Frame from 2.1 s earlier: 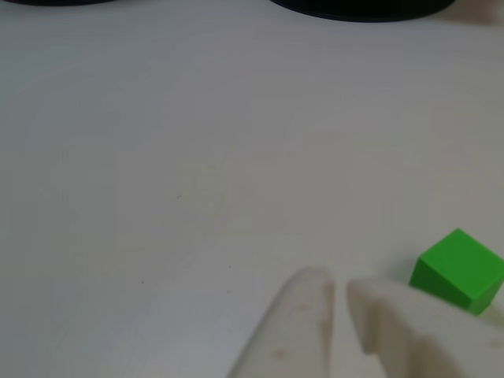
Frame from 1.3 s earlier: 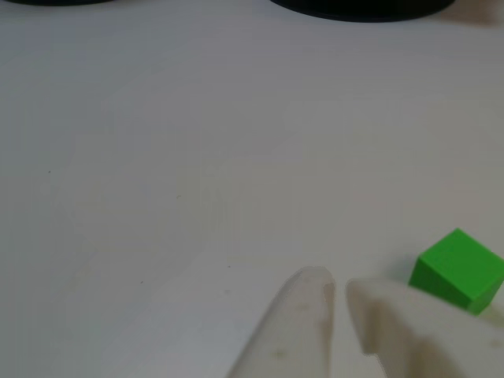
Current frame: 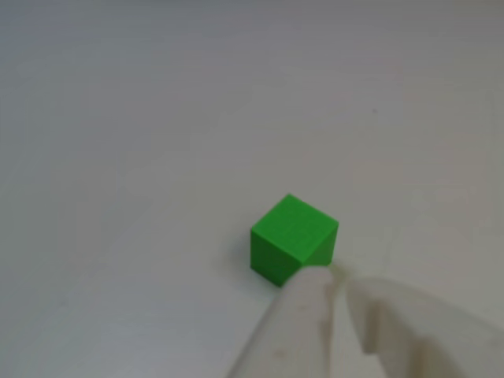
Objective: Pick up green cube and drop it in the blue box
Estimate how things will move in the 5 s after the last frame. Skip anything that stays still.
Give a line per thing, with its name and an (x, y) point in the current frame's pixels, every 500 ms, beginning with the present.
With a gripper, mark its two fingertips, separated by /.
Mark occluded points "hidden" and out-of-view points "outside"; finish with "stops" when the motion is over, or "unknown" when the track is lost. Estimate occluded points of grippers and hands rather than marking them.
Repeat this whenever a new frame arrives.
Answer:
green cube: (294, 240) (289, 291) hidden (285, 353) (280, 357) (281, 236) (290, 186) (283, 192) (272, 213) (270, 225) (299, 206)
white robot gripper: (321, 272)/(356, 283) (321, 272)/(356, 283) (321, 272)/(356, 283) (321, 272)/(356, 283) (321, 272)/(356, 283) (321, 272)/(356, 283) (321, 272)/(356, 283) (321, 272)/(356, 283) (321, 272)/(356, 283) (321, 272)/(377, 282) (321, 272)/(483, 273)

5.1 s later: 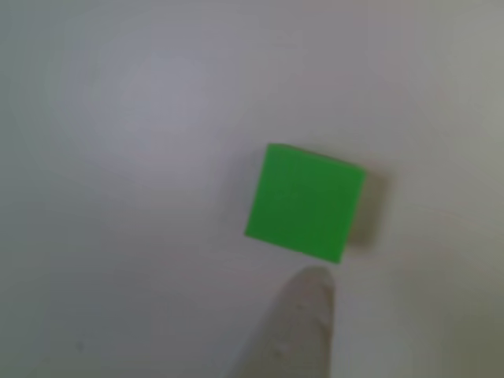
green cube: (305, 202) (363, 237) (434, 302) (449, 298) (445, 296) (445, 298) (438, 298) (431, 299) (425, 299) stops
white robot gripper: (321, 272)/(502, 272) (321, 272)/(502, 272) (321, 272)/(502, 272) (321, 272)/(502, 272) (321, 272)/(502, 272) (321, 272)/(502, 272) (321, 272)/(496, 272) (321, 272)/(490, 272) (321, 272)/(484, 272) stops

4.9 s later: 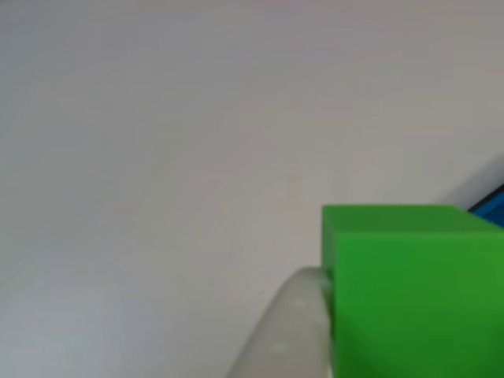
green cube: (425, 299) (425, 299) (425, 299) (425, 299) (406, 295) (310, 277) (286, 260) (294, 165) (419, 278) (493, 258) (502, 224)
white robot gripper: (321, 272)/(484, 272) (321, 272)/(484, 272) (321, 272)/(484, 272) (321, 272)/(484, 272) (321, 272)/(487, 272) (321, 272)/(500, 271) (321, 272)/(502, 272) (321, 272)/(502, 272) (321, 272)/(502, 272) (321, 272)/(490, 272) (321, 272)/(426, 275)

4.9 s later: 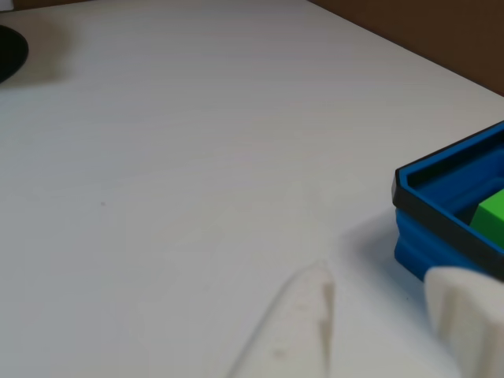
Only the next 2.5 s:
white robot gripper: (321, 272)/(434, 274) (321, 272)/(395, 279) (321, 272)/(380, 280) stops

